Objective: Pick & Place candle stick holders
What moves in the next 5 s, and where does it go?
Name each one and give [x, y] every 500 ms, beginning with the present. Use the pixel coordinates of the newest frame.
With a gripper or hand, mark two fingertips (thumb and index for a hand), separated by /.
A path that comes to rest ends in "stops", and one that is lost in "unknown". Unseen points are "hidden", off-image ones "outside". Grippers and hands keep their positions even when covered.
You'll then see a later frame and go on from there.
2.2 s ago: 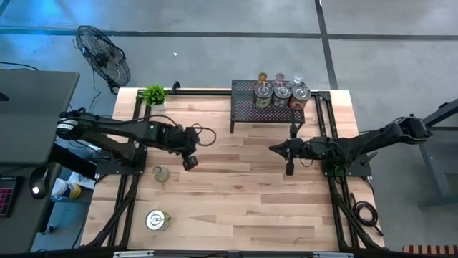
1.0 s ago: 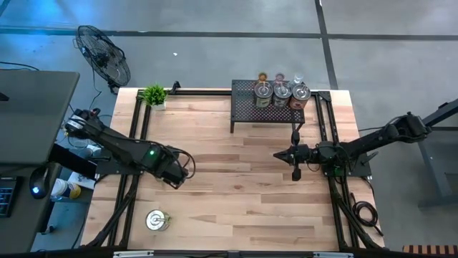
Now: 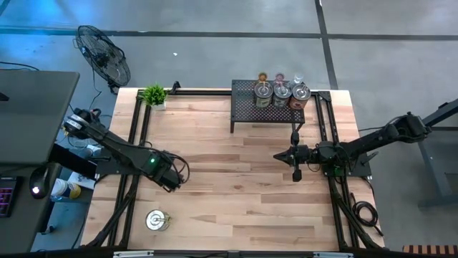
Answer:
green glass candlestick holder: hidden hidden hidden hidden [219, 108] [242, 86] [243, 86] [244, 87] [244, 86] [242, 85] [238, 84]
human hand on the right: outside outside outside outside outside [211, 255]/[211, 245] [215, 253]/[214, 243] [218, 250]/[215, 242] [220, 250]/[215, 242] [221, 251]/[217, 243] [215, 256]/[213, 249]
robot's left gripper: [156, 172]/[162, 177] [162, 174]/[164, 176] [163, 175]/[164, 176] [185, 149]/[186, 150] [213, 99]/[214, 99] [236, 79]/[236, 79] [237, 79]/[237, 79] [236, 80]/[236, 81] [236, 78]/[236, 80] [240, 78]/[240, 80] [233, 83]/[233, 83]

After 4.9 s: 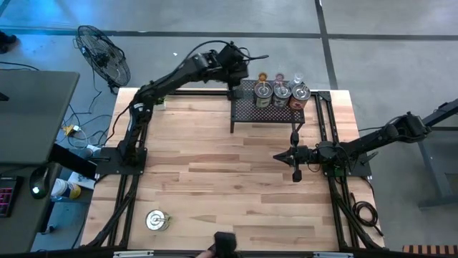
robot's left gripper: [240, 77]/[240, 78] [224, 95]/[224, 95] [229, 92]/[229, 92] [229, 87]/[229, 87] [225, 79]/[225, 79] [232, 82]/[232, 82] [234, 83]/[234, 83] [232, 95]/[232, 95] [215, 138]/[215, 138] [176, 163]/[176, 163] [173, 209]/[176, 212]

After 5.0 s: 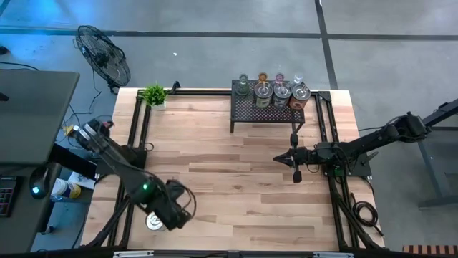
tin can with green label: [158, 220] hidden hidden hidden hidden hidden [242, 128] [242, 103] [243, 102] stops
robot's left gripper: [173, 209]/[176, 212] [156, 232]/[165, 236] [159, 224]/[165, 227] [160, 226]/[165, 228] [176, 208]/[176, 208] [224, 163]/[224, 163] [235, 130]/[235, 130] [236, 105]/[236, 105] [238, 104]/[238, 104] [239, 102]/[239, 102] [240, 100]/[240, 101]

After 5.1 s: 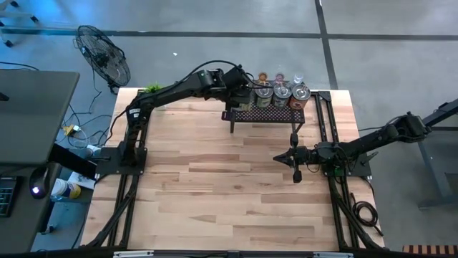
robot's left gripper: [240, 99]/[240, 100] [244, 97]/[244, 98] [232, 104]/[232, 104] [234, 101]/[234, 101] [237, 100]/[237, 100] [232, 119]/[232, 119] [213, 128]/[213, 128] [194, 129]/[194, 129] [181, 125]/[181, 125] stops
robot's right gripper: [273, 159]/[273, 159] [273, 159]/[273, 159] [273, 159]/[273, 159] [273, 160]/[273, 160] [273, 160]/[273, 160] [273, 158]/[273, 158] [270, 147]/[270, 147] [284, 134]/[284, 134] [287, 130]/[287, 130] stops

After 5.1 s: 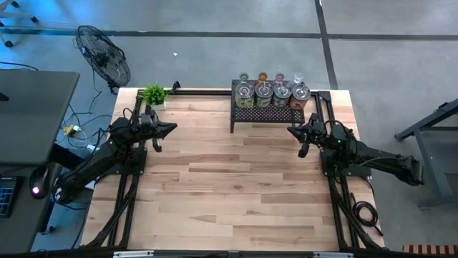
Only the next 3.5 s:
human hand on the left: outside outside outside outside outside outside [18, 191]/[33, 188] [29, 173]/[41, 168]

